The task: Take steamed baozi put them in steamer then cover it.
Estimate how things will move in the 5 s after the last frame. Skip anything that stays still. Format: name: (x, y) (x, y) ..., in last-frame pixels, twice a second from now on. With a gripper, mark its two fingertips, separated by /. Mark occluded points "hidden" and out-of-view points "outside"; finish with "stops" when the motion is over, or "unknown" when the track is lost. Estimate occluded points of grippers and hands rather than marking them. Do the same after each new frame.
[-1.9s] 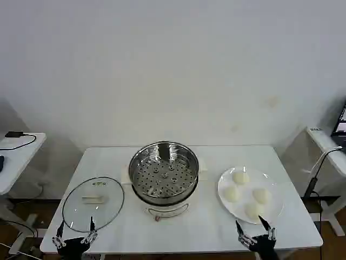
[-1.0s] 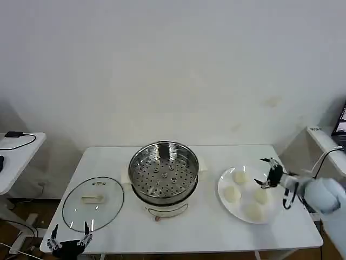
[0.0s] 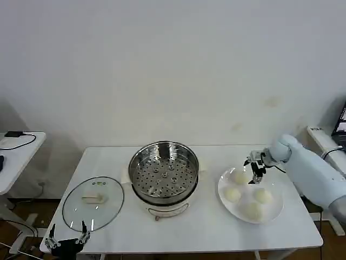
white baozi: (241, 178) (241, 178) (240, 173) (239, 151) (219, 134) (184, 135) (168, 151) (162, 156) stops
robot's left gripper: (58, 221)/(83, 218) (57, 221)/(82, 218) (58, 220)/(83, 217) (58, 219)/(83, 216) (58, 218)/(83, 215) (53, 217)/(78, 214) (49, 219)/(75, 215) (49, 219)/(75, 215) (49, 219)/(75, 215) (55, 217)/(80, 214) (65, 206)/(89, 206)
robot's right gripper: (246, 185)/(242, 170) (243, 185)/(240, 173) (244, 182)/(241, 172) (244, 157)/(241, 147) (211, 131)/(206, 120) (175, 149)/(166, 140) (169, 159)/(160, 153) (166, 160)/(156, 155) (168, 161)/(153, 154) (184, 144)/(169, 134) (236, 155)/(226, 140)

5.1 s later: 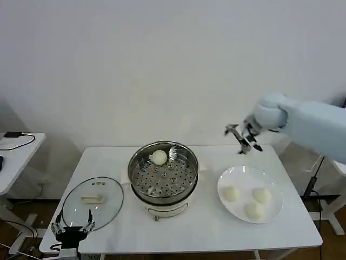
white baozi: (232, 194) (232, 194) (232, 194) (232, 193) (232, 192) (233, 171) (211, 146) (169, 150) (145, 165) (144, 170) (144, 171)
robot's left gripper: (66, 207)/(90, 206) (69, 210)/(92, 210) (67, 213)/(91, 213) (68, 214)/(91, 213) (69, 214)/(92, 213) (72, 211)/(95, 211) (71, 207)/(94, 207) (65, 205)/(89, 204) stops
robot's right gripper: (241, 163)/(232, 147) (245, 189)/(239, 173) (238, 199)/(231, 183) (233, 202)/(227, 187) (231, 200)/(227, 188) (233, 175)/(229, 163) (205, 150)/(201, 137) (161, 161)/(157, 148) (143, 176)/(141, 163) (143, 180)/(140, 163) (148, 170)/(146, 153)

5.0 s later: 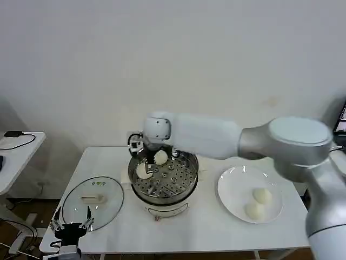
white baozi: (254, 211) (254, 211) (254, 211) (254, 211) (254, 211) (254, 210) (254, 209) (232, 181) (211, 153) (192, 152) (173, 170)
robot's left gripper: (64, 204)/(89, 203) (70, 204)/(94, 204) (79, 207)/(102, 208) (76, 209)/(99, 209) (75, 209)/(98, 209) (74, 209)/(97, 210) (75, 209)/(98, 209) (72, 207)/(95, 208) (66, 207)/(90, 207) (61, 208)/(86, 208) (60, 209)/(85, 208)
robot's right gripper: (148, 170)/(146, 153) (200, 163)/(195, 146) (247, 188)/(240, 170) (261, 215)/(253, 196) (263, 222)/(255, 204) (258, 220)/(252, 205) (256, 217)/(250, 204) (254, 186)/(249, 173) (219, 150)/(213, 137) (175, 162)/(166, 151) (168, 183)/(157, 173)

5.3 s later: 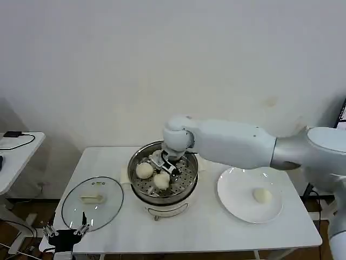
white baozi: (262, 196) (262, 196) (262, 196) (262, 196) (262, 196) (262, 196) (262, 196) (261, 195) (264, 187) (238, 148) (190, 145)
robot's left gripper: (59, 209)/(84, 208) (59, 209)/(84, 208) (59, 207)/(84, 206) (61, 202)/(86, 202) (68, 203)/(92, 204) (65, 206)/(90, 206) (65, 207)/(89, 208) (64, 207)/(88, 208) (63, 205)/(88, 206) (62, 202)/(87, 202) (62, 202)/(87, 202)
robot's right gripper: (167, 188)/(157, 179) (170, 191)/(156, 179) (171, 180)/(158, 166) (216, 163)/(207, 147) (258, 185)/(252, 168) (268, 200)/(263, 183) (262, 204)/(257, 187) (261, 202)/(258, 191) (262, 193)/(259, 182) (233, 155)/(230, 143) (186, 154)/(183, 142)

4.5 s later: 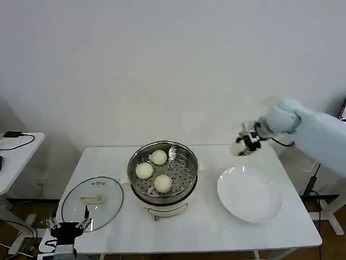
white baozi: (238, 148) (190, 145) (176, 157) (174, 163) (175, 166) stops
robot's left gripper: (62, 202)/(87, 202) (62, 202)/(87, 202) (62, 201)/(87, 201) (62, 202)/(86, 202) (62, 201)/(86, 201) (62, 201)/(86, 201) (63, 200)/(87, 201) (61, 199)/(85, 201) (63, 193)/(83, 200) (83, 193)/(92, 204) (87, 188)/(92, 200)
robot's right gripper: (233, 155)/(230, 143) (186, 154)/(183, 142) (171, 166)/(169, 154) (172, 173)/(170, 161) (175, 176)/(172, 159) (174, 168)/(172, 151) (180, 158)/(181, 139) (192, 143)/(203, 126) (243, 160)/(262, 151) (270, 182)/(292, 178) (275, 192)/(297, 189)

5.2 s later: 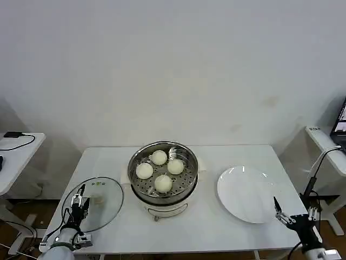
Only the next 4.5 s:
glass lid with cream handle: (93, 204) (93, 204) (90, 204) (83, 196) (83, 171) (102, 158) (133, 158) (155, 161) (161, 166) (163, 168)
robot's left gripper: (88, 186)/(92, 198) (93, 186)/(93, 186) (92, 187)/(92, 187) (85, 180)/(85, 180) (76, 153)/(76, 153) (98, 136)/(98, 136) (134, 137)/(134, 137) (157, 142)/(157, 142) (162, 147)/(162, 147) (168, 151)/(168, 151)
robot's right gripper: (277, 194)/(299, 191) (277, 197)/(299, 195) (277, 197)/(299, 194) (271, 194)/(293, 191) (264, 196)/(286, 192) (260, 198)/(281, 195) (255, 202)/(275, 199) (252, 204)/(272, 200) (250, 205)/(270, 201) (249, 205)/(269, 201)

